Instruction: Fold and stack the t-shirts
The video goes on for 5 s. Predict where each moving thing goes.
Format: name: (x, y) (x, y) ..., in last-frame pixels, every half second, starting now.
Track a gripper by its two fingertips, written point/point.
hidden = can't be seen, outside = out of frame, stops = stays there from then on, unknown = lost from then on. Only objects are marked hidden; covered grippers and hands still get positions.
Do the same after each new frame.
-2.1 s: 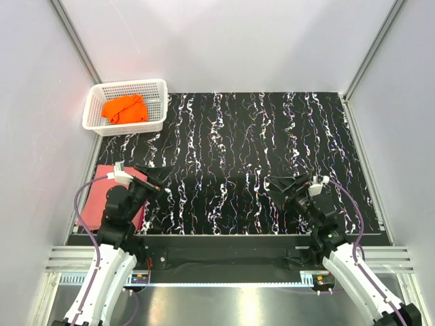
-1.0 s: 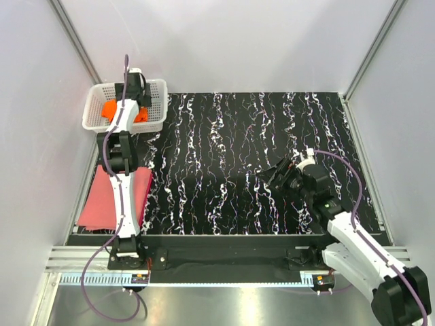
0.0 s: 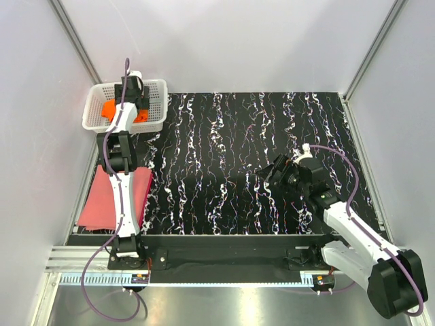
orange t-shirt: (125, 109) (125, 109) (125, 110) (124, 111) (126, 110) (130, 107) (156, 92) (199, 133) (228, 182) stops
robot's left gripper: (121, 104)/(140, 105) (131, 108)/(133, 108) (129, 114)/(137, 112) (123, 122)/(136, 108) (128, 117)/(129, 116) (130, 102)/(130, 102) (138, 56)/(138, 56) (209, 143)/(225, 143) (189, 193)/(203, 191) (182, 186)/(193, 181) (193, 181)/(200, 177)
robot's right gripper: (257, 172)/(271, 181) (257, 173)/(272, 183) (258, 173)/(272, 183) (257, 173)/(271, 183) (258, 173)/(272, 183) (258, 172)/(272, 183) (256, 176)/(271, 186) (264, 172)/(280, 182) (259, 185)/(274, 193) (217, 164)/(235, 164) (213, 174)/(228, 172)

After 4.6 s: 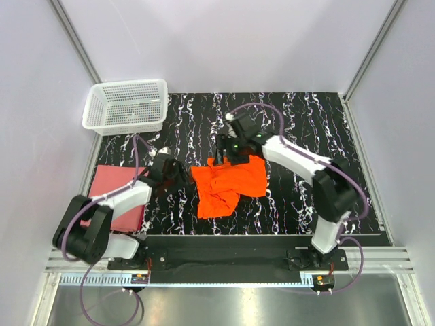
orange t-shirt: (228, 182) (228, 182) (228, 182) (228, 182) (228, 182) (220, 172) (223, 147) (222, 153) (207, 197) (212, 198) (212, 198)
robot's left gripper: (183, 186)/(193, 181) (193, 181)/(200, 176) (188, 176)/(197, 170) (193, 177)/(197, 174) (195, 173)/(199, 170) (197, 164)/(197, 164) (172, 124)/(172, 124) (154, 126)/(154, 126) (159, 135)/(170, 130) (192, 168)/(207, 168) (208, 186)/(223, 187)
robot's right gripper: (214, 164)/(231, 164) (213, 174)/(228, 171) (209, 162)/(223, 158) (210, 162)/(218, 160) (211, 161)/(217, 159) (214, 157)/(214, 157) (264, 102)/(264, 102) (299, 163)/(299, 163) (281, 185)/(296, 193) (259, 167)/(278, 172) (254, 184)/(272, 188)

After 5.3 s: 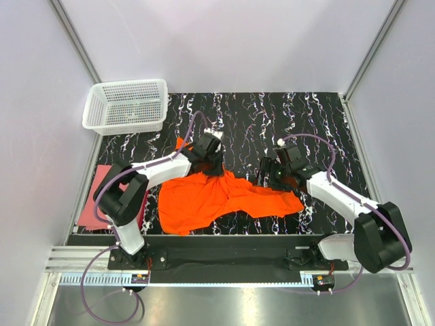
orange t-shirt: (213, 193) (220, 179) (222, 174) stops
robot's left gripper: (223, 173)/(223, 173) (213, 136)/(229, 136) (186, 187)/(197, 187) (176, 198)/(187, 195) (182, 196)/(190, 193) (184, 195)/(192, 193) (184, 195)/(193, 192) (183, 197)/(193, 193) (182, 200)/(193, 196) stops
robot's right gripper: (253, 184)/(271, 188) (262, 180)/(281, 186) (270, 183)/(284, 188) (274, 185)/(285, 189) (273, 185)/(283, 189) (274, 182)/(283, 184) (278, 183)/(279, 183) (283, 172)/(283, 172) (277, 178)/(284, 181) (275, 180)/(282, 183) (276, 182)/(277, 182)

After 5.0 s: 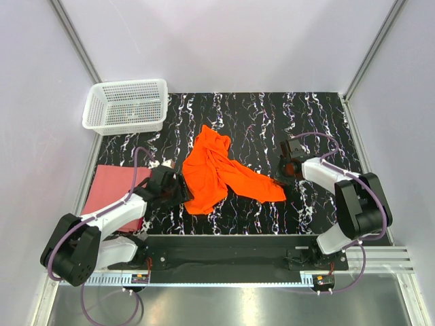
orange t-shirt: (222, 174) (223, 173) (223, 174) (225, 176) (230, 185) (232, 186) (236, 179) (241, 170) (243, 166) stops
robot's left gripper: (182, 201)/(193, 197) (182, 201)/(193, 197) (180, 188)/(195, 184) (206, 171)/(223, 168) (214, 170)/(230, 168) (214, 170)/(229, 169) (212, 165)/(227, 163) (208, 158)/(223, 156) (179, 182)/(196, 179) (173, 189)/(187, 184) (182, 184)/(187, 181)
robot's right gripper: (276, 182)/(276, 182) (284, 168)/(284, 168) (283, 192)/(283, 192) (282, 205)/(282, 205) (264, 223)/(274, 226) (267, 193)/(269, 193) (275, 183)/(275, 183) (288, 152)/(289, 153) (239, 152)/(257, 155) (205, 190)/(218, 189) (204, 188)/(217, 189)

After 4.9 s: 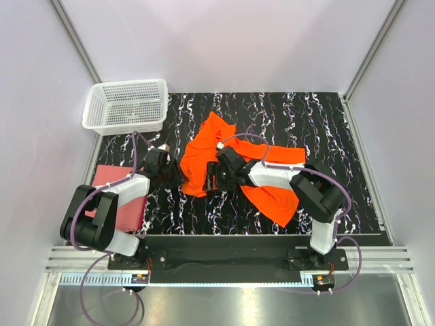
orange t-shirt: (243, 166) (242, 171) (242, 176) (242, 180) (243, 180) (243, 180) (243, 180) (244, 179) (246, 180) (249, 185) (249, 185)
robot's left gripper: (182, 183)/(188, 181) (182, 178)/(182, 178) (180, 182)/(180, 182) (180, 173)/(182, 172) (182, 176)/(193, 174) (193, 206)/(204, 205) (188, 209)/(202, 208) (196, 189)/(196, 189) (209, 183)/(209, 183) (195, 180)/(195, 180) (190, 167)/(199, 165)
robot's right gripper: (204, 189)/(217, 190) (214, 187)/(214, 187) (221, 189)/(221, 189) (221, 193)/(221, 193) (220, 189)/(229, 189) (230, 202)/(245, 201) (218, 213)/(231, 214) (218, 215)/(229, 216) (219, 212)/(228, 211) (221, 209)/(231, 208) (235, 200)/(248, 201)

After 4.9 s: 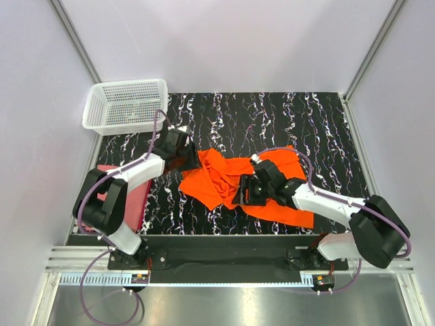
orange t-shirt: (249, 185) (247, 183) (245, 180) stops
robot's left gripper: (193, 167)/(201, 166) (181, 187)/(191, 185) (176, 190)/(184, 188) (182, 183)/(193, 179) (182, 184)/(196, 179) (188, 182)/(198, 178) (188, 181)/(195, 179) (187, 184)/(194, 181) (187, 186)/(192, 184) stops
robot's right gripper: (232, 202)/(245, 203) (234, 182)/(244, 184) (231, 166)/(238, 169) (231, 157)/(240, 160) (234, 157)/(244, 159) (246, 181)/(257, 183) (248, 183)/(258, 185) (249, 185)/(259, 187) (249, 187)/(260, 189) (250, 189)/(260, 192) (250, 192)/(261, 195)

